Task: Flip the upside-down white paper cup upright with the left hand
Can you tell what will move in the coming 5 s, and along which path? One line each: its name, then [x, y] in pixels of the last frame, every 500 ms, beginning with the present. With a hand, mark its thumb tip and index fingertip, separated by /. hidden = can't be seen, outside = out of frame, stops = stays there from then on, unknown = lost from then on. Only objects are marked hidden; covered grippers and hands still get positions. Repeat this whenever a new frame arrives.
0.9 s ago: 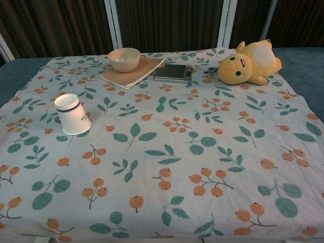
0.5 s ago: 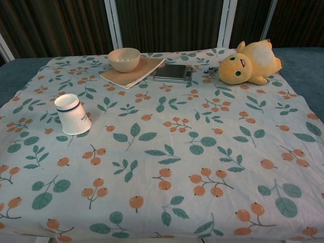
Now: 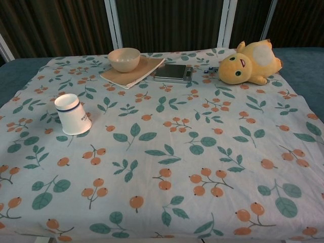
white paper cup: [72, 115] [72, 115] [72, 115] [72, 115] [74, 113] [86, 104] [89, 115] [87, 123] [86, 124] [86, 124] [80, 123]
left robot hand: outside [44, 102]/[74, 68] [63, 121]/[94, 93] [64, 121]/[94, 97] [67, 118]/[86, 106] [79, 107]/[94, 94] [82, 119]/[92, 102] [75, 123]/[93, 91] [73, 127]/[105, 97] [77, 134]/[111, 108] [81, 134]/[99, 121]

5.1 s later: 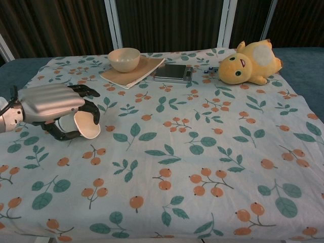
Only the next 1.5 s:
white paper cup: [79, 123] [83, 104] [77, 110] [71, 113]
left robot hand: [82, 133]/[96, 124] [82, 106]/[95, 94] [76, 110]/[80, 92] [45, 103]/[48, 78]

